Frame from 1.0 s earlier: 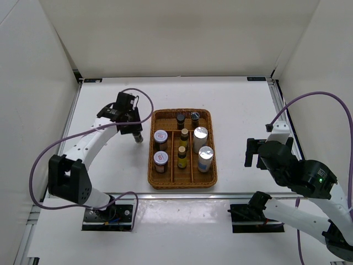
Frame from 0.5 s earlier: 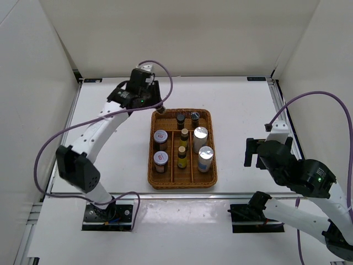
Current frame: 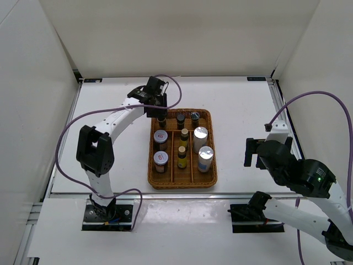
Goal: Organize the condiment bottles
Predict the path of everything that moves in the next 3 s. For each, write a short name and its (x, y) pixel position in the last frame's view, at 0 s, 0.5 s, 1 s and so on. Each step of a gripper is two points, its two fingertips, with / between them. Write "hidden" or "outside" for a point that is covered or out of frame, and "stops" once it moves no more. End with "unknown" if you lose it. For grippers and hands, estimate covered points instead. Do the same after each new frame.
robot's left gripper: (157, 117)/(165, 116) (157, 119)/(167, 118) (144, 100)/(163, 100) (101, 132)/(123, 130) (93, 137)/(115, 134) stops

